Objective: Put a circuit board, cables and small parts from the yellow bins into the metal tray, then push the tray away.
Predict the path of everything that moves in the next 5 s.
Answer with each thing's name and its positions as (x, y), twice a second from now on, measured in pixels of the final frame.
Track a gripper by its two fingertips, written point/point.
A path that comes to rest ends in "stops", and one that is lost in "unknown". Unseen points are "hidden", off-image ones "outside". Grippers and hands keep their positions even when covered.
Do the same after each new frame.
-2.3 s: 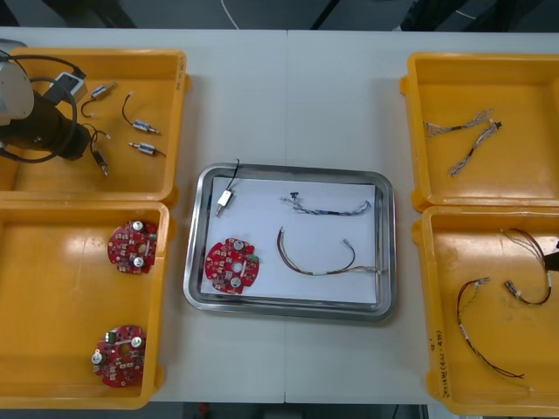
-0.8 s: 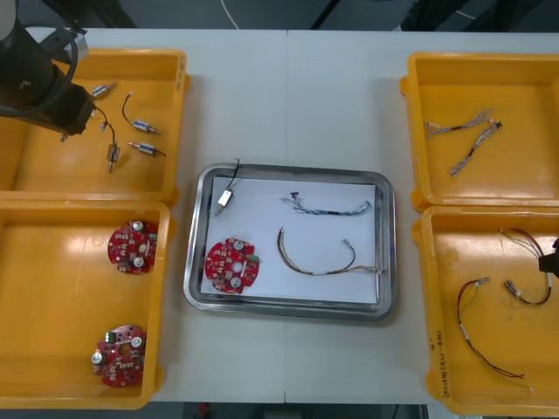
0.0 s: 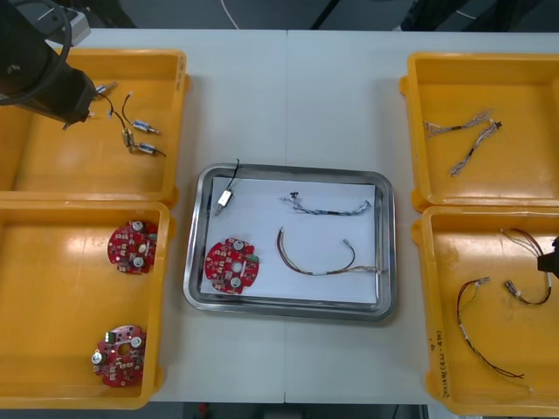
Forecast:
small metal cylinder with curved wire: (85, 109) (81, 117) (73, 120) (72, 118) (87, 115) (145, 119) (201, 132) (221, 164) (240, 192) (245, 198) (244, 202)
small metal cylinder with wire: (126, 134) (129, 147) (124, 150) (121, 152) (121, 152) (121, 152) (121, 152) hidden hidden hidden hidden
left gripper: (75, 108)/(85, 117) (71, 116)/(80, 125) (63, 119)/(72, 128) (62, 117)/(72, 126) (77, 114)/(87, 123) (136, 118)/(146, 127) (194, 132)/(204, 141) (214, 163)/(223, 172) (233, 189)/(243, 198) (239, 195)/(247, 205) (235, 192)/(249, 206)

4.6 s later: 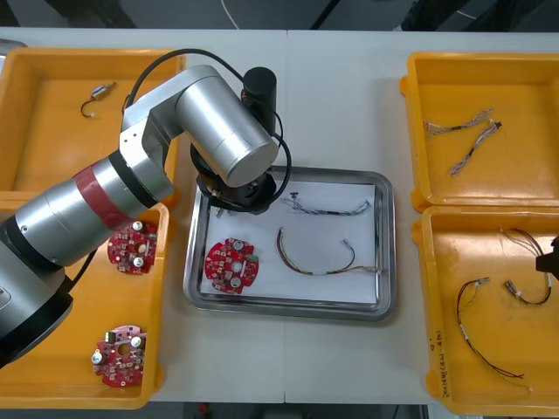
left gripper: (239, 196)/(247, 206) (234, 191)/(250, 206) (188, 158)/(199, 172) (143, 125)/(149, 138) (100, 121)/(101, 133) (58, 159)/(56, 171) (30, 191)/(28, 203) (27, 205)/(25, 218) stops
right gripper: (537, 271)/(535, 258) (537, 271)/(535, 258) (511, 269)/(508, 256) (484, 268)/(480, 255) (438, 275)/(432, 262) (380, 296)/(374, 285) (332, 315)/(327, 304) (300, 325)/(298, 315) (285, 332)/(284, 321) (283, 332)/(282, 321) (284, 327)/(283, 316)

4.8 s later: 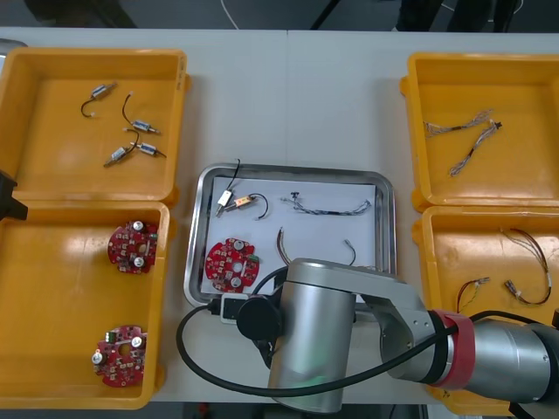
small metal cylinder with curved wire: (244, 203) (244, 195) (245, 188) (244, 177) (242, 159) (245, 139) (248, 120) (249, 105) (249, 94) (248, 84) (248, 76)
metal tray: (290, 242) (291, 234) (291, 226) (292, 212) (292, 188) (296, 164) (296, 147) (294, 132) (291, 122) (288, 111) (289, 104)
small metal cylinder with wire: (226, 195) (227, 188) (227, 181) (226, 170) (224, 153) (226, 134) (231, 114) (233, 98) (232, 87) (231, 76) (232, 69)
round red circuit board: (231, 265) (232, 258) (233, 251) (234, 238) (236, 217) (239, 195) (240, 174) (239, 157) (238, 145) (236, 133) (236, 125)
short twisted cable: (326, 208) (325, 200) (324, 192) (323, 178) (319, 155) (319, 134) (322, 119) (323, 106) (322, 97) (320, 88) (320, 81)
long multicoloured cable: (324, 259) (324, 251) (325, 242) (325, 228) (324, 203) (326, 179) (325, 163) (325, 153) hidden hidden hidden
right gripper: (283, 331)/(282, 320) (285, 321)/(284, 310) (288, 311)/(287, 300) (289, 294)/(288, 283) (288, 266)/(287, 256) (286, 242)/(285, 231) (278, 220)/(278, 210) (274, 202)/(274, 192) (275, 191)/(276, 181) (276, 180)/(277, 170) (279, 172)/(280, 162)

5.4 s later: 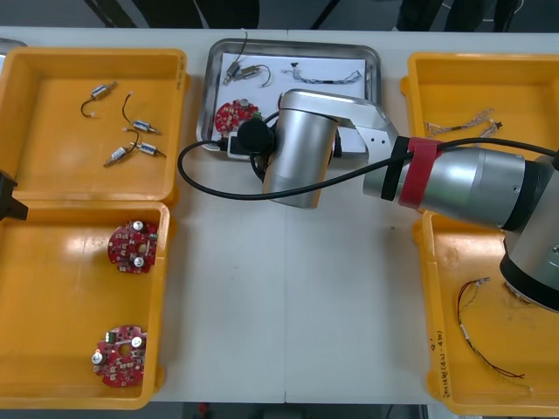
right gripper: (282, 167)/(283, 157) (270, 168)/(271, 158) (313, 181)/(309, 171) (355, 194)/(348, 183) (433, 204)/(429, 192) (502, 220)/(501, 206) (529, 251)/(528, 237) (537, 267)/(536, 254) (540, 272)/(539, 259) stops

